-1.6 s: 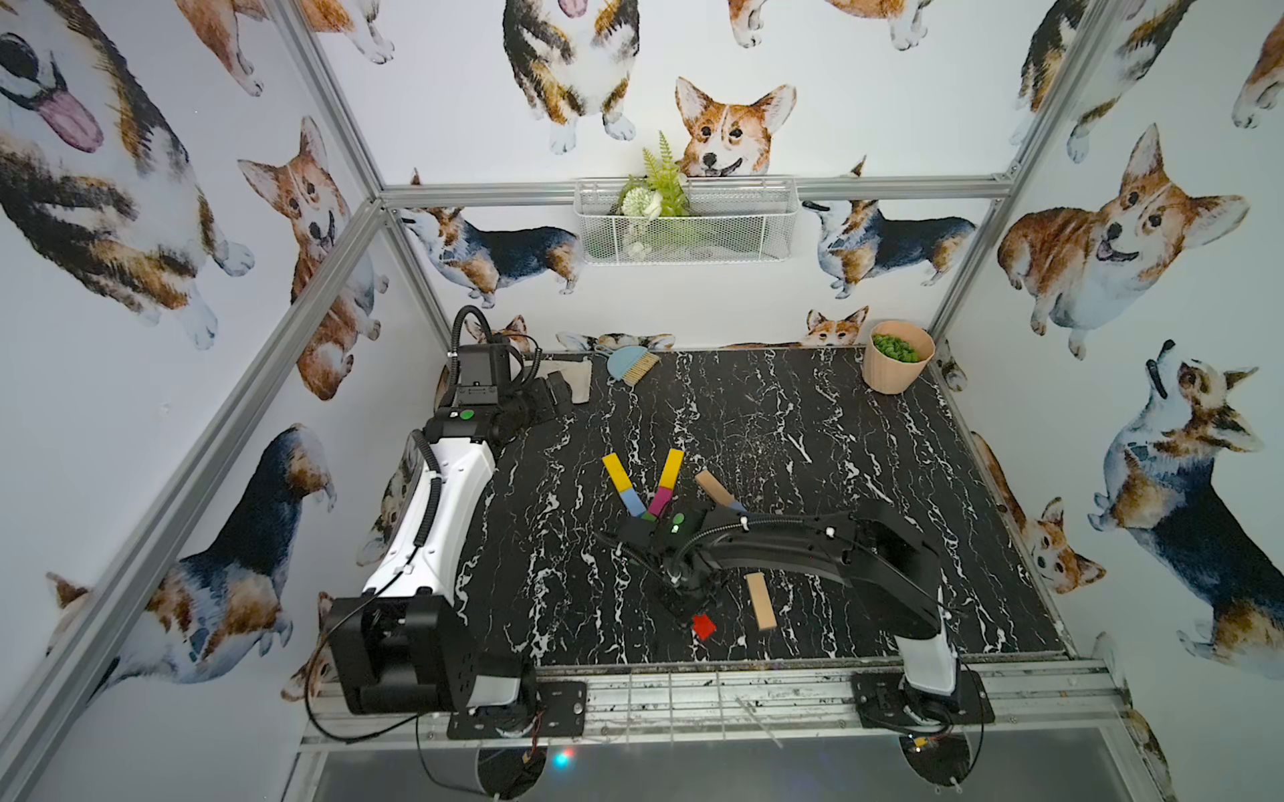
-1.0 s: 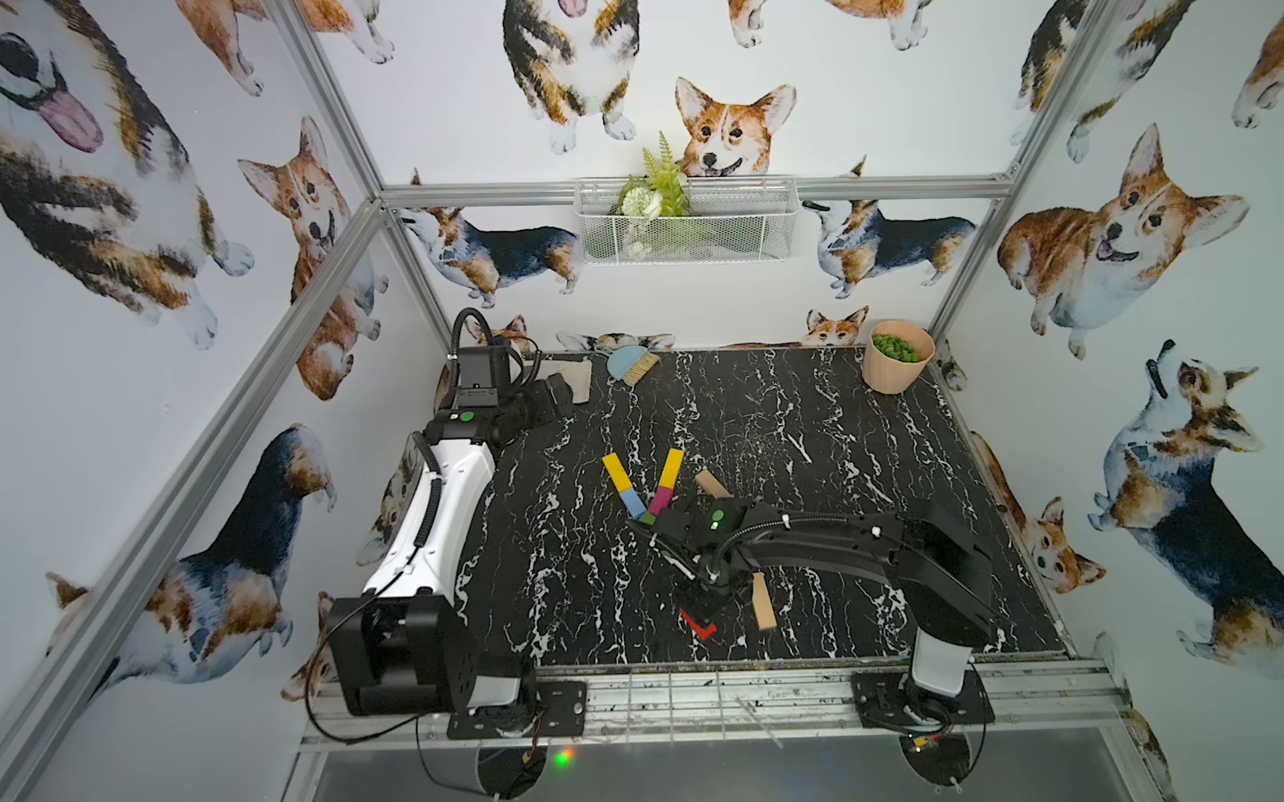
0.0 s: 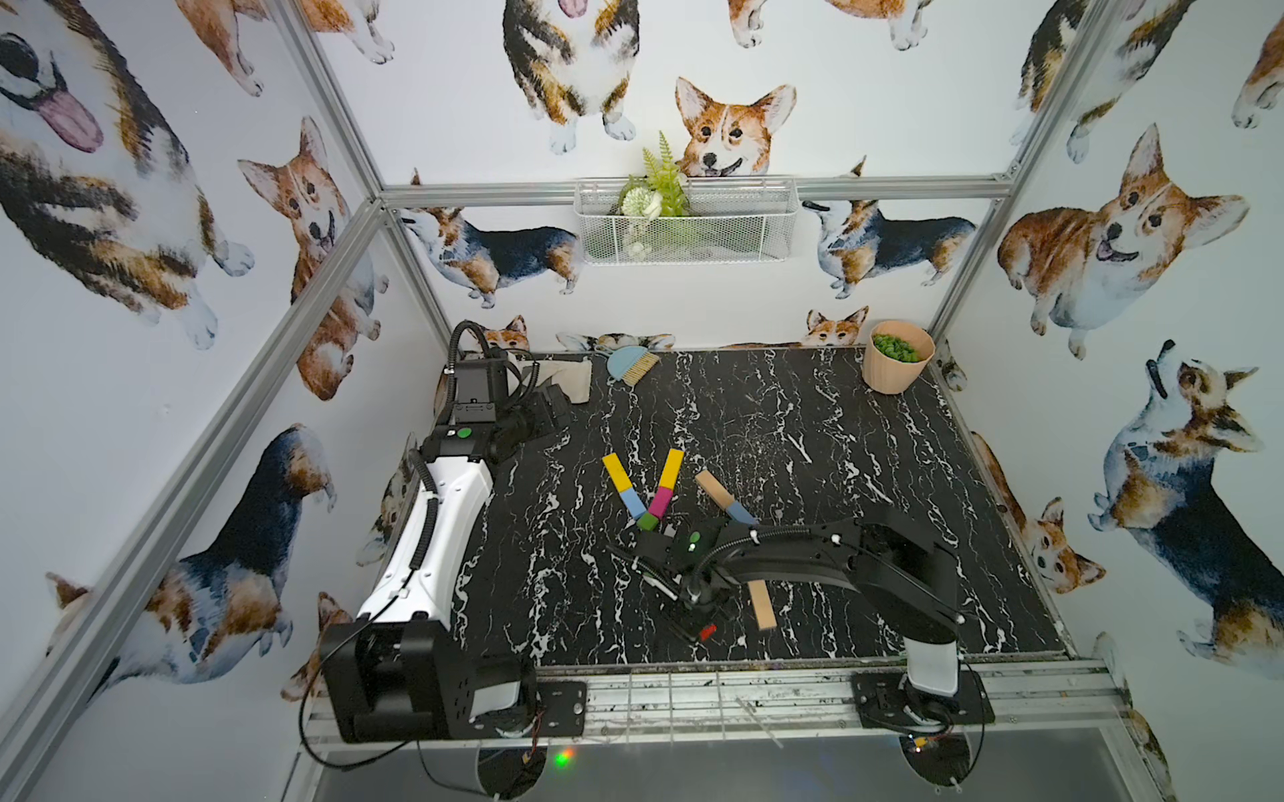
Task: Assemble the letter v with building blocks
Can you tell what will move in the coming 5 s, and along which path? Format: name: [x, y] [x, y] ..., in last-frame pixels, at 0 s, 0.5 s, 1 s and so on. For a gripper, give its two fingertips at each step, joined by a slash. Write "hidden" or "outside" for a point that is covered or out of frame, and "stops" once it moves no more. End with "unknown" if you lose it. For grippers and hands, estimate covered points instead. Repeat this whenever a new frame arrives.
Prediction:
red block: [698, 622] [701, 589] [717, 551] [768, 500] stops
right gripper: [686, 626]/[708, 610] [690, 594]/[712, 579] [705, 554]/[728, 543] [757, 494]/[782, 495] [766, 497]/[790, 504] [766, 497]/[790, 506] [766, 497]/[790, 507] [764, 496]/[794, 508] [765, 487]/[798, 501] [762, 479]/[794, 490] [760, 477]/[790, 487]

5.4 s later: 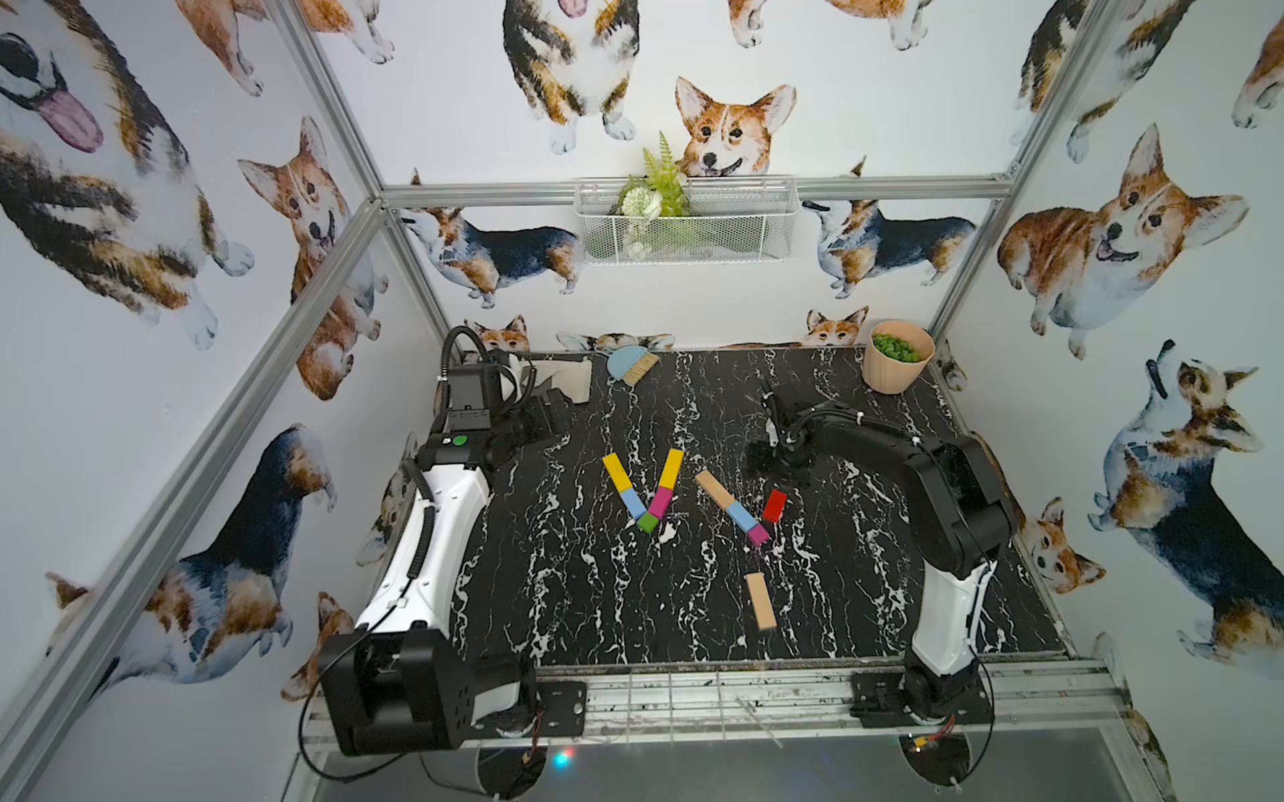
right gripper: [762, 477]/[789, 487] [766, 485]/[790, 493] [766, 485]/[790, 495] [765, 486]/[790, 496] [763, 487]/[789, 497] [762, 488]/[789, 498] [762, 482]/[789, 491] [753, 485]/[779, 492] [736, 497]/[762, 503] stops

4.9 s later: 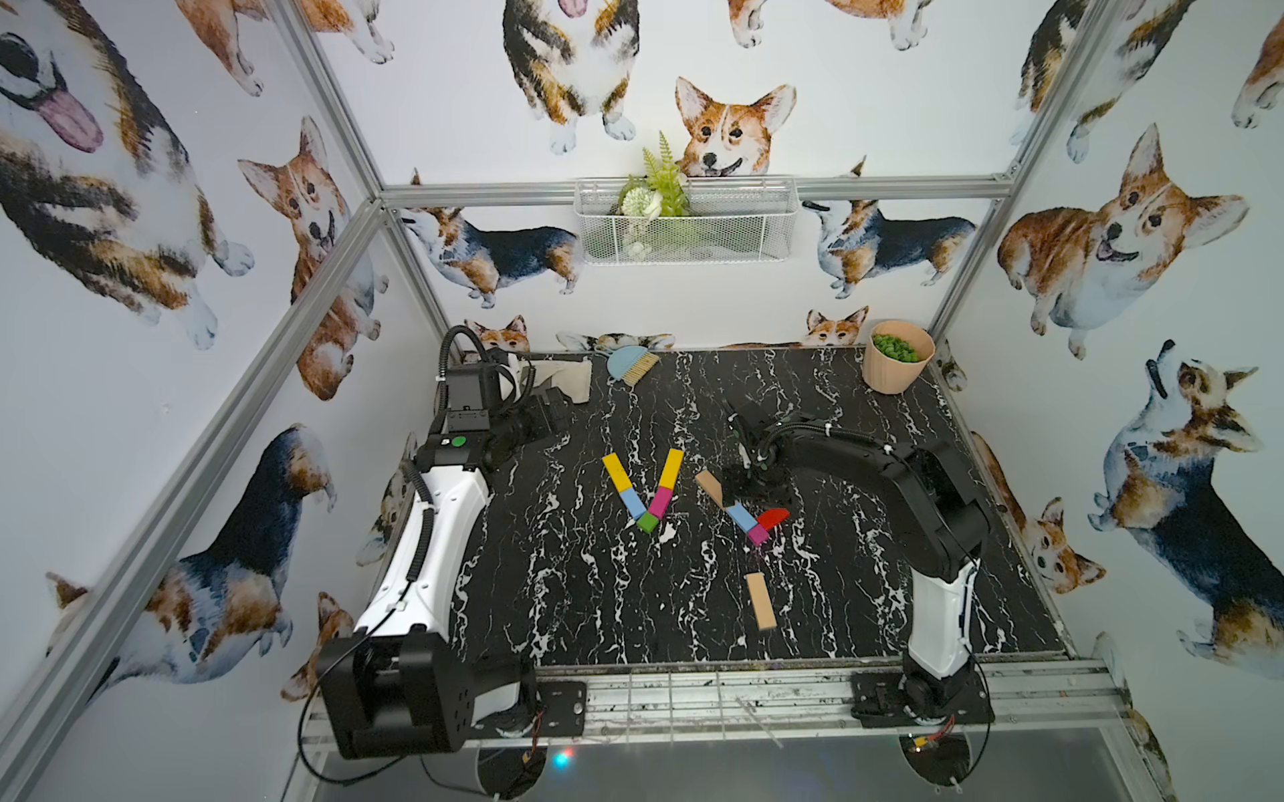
long plain wooden block: [760, 601] [760, 601] [760, 601] [760, 601] [760, 601] [760, 601] [760, 601] [760, 601] [753, 605] [784, 532] [814, 493]
right gripper: [736, 503]/[762, 509] [735, 503]/[762, 510] [733, 503]/[762, 511] [732, 503]/[762, 511] [732, 503]/[762, 511] [731, 522]/[764, 523] [734, 577]/[774, 567] [740, 597]/[780, 589] [739, 601]/[768, 595] [771, 527]/[798, 529] [806, 483]/[828, 495]

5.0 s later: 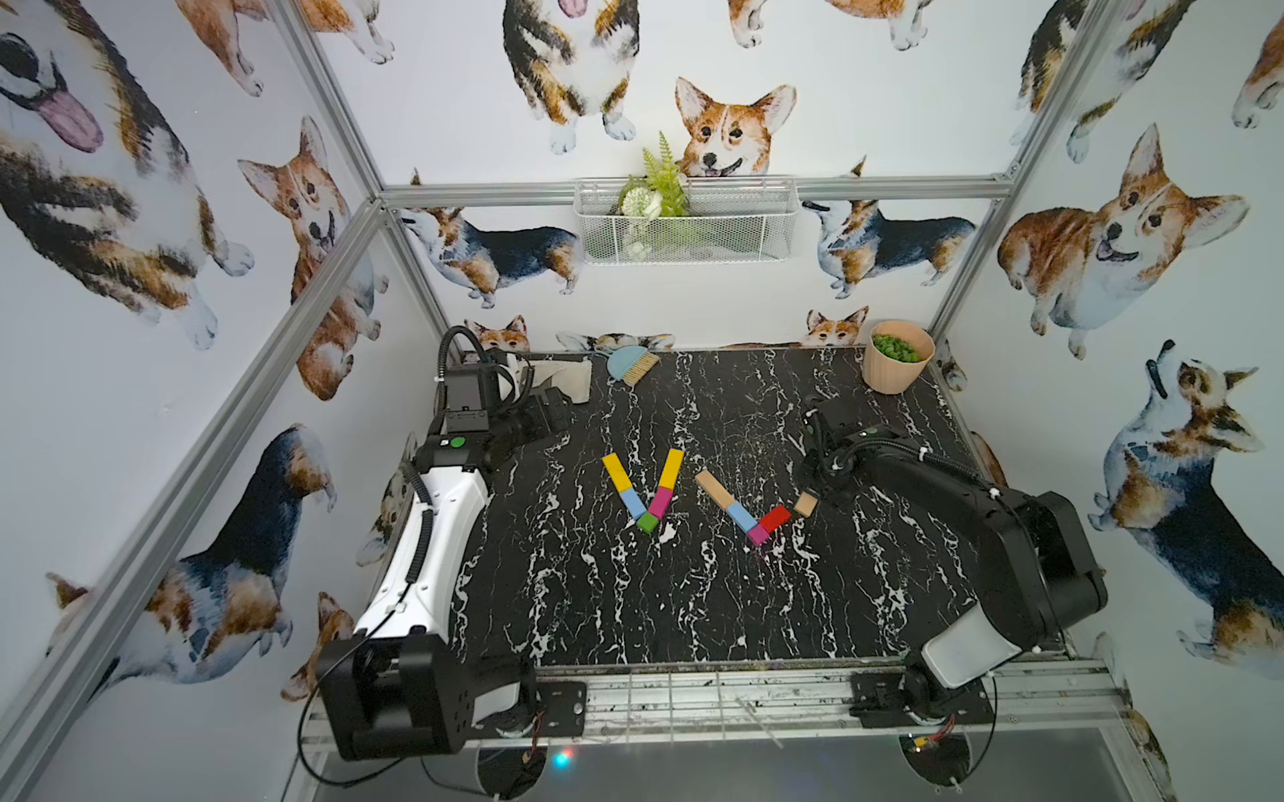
right gripper: [806, 483]/[829, 495] [800, 475]/[823, 489] [799, 479]/[821, 493] [793, 479]/[816, 493] [789, 477]/[817, 495] [792, 469]/[825, 492] [807, 451]/[838, 471] [801, 450]/[830, 470] [794, 451]/[822, 471] stops

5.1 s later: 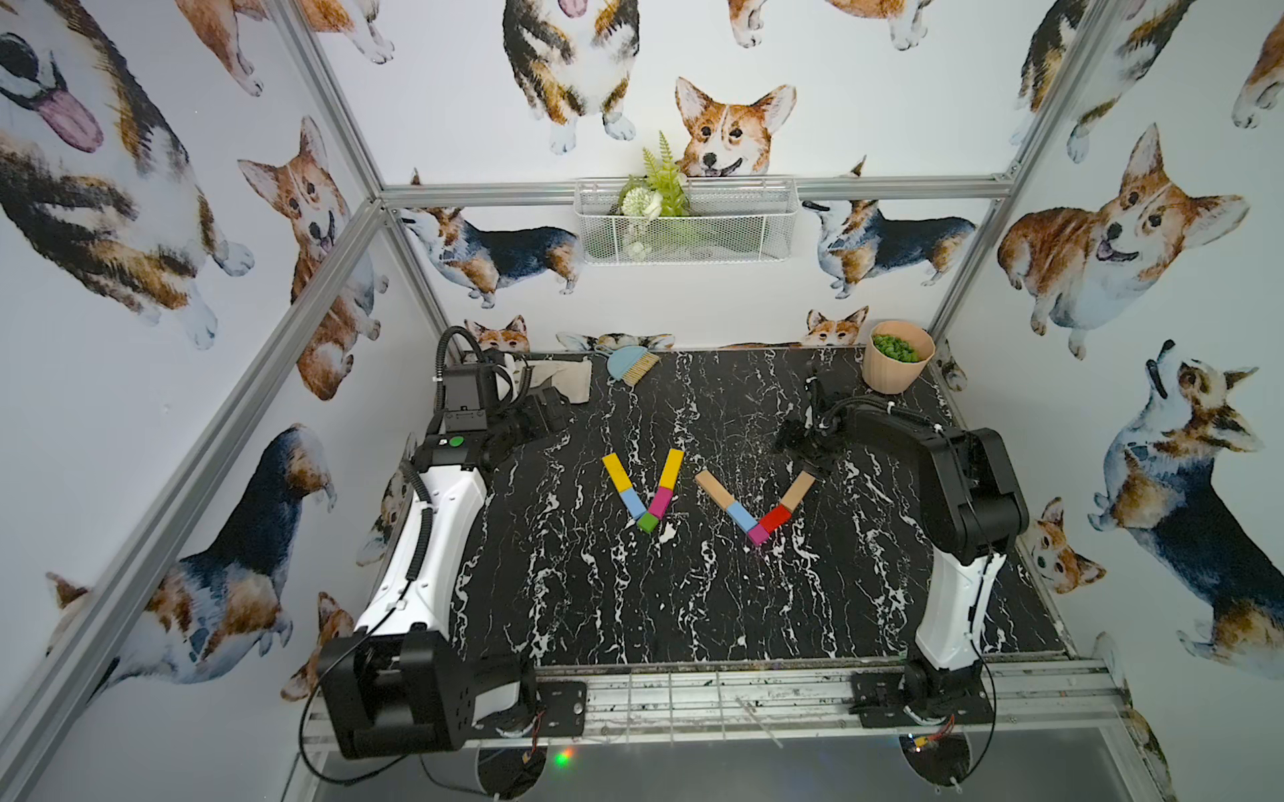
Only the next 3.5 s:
left gripper: [562, 415]/[550, 393] [562, 415]/[550, 393] [561, 417]/[549, 395] [558, 443]/[546, 422] [557, 478]/[546, 458] [560, 490]/[552, 470] [566, 494]/[559, 474] [574, 492]/[568, 472]
right gripper: [789, 453]/[816, 473] [792, 452]/[820, 472] [803, 440]/[828, 460] [844, 451]/[857, 470] [864, 474]/[873, 494] [859, 482]/[867, 502] stops

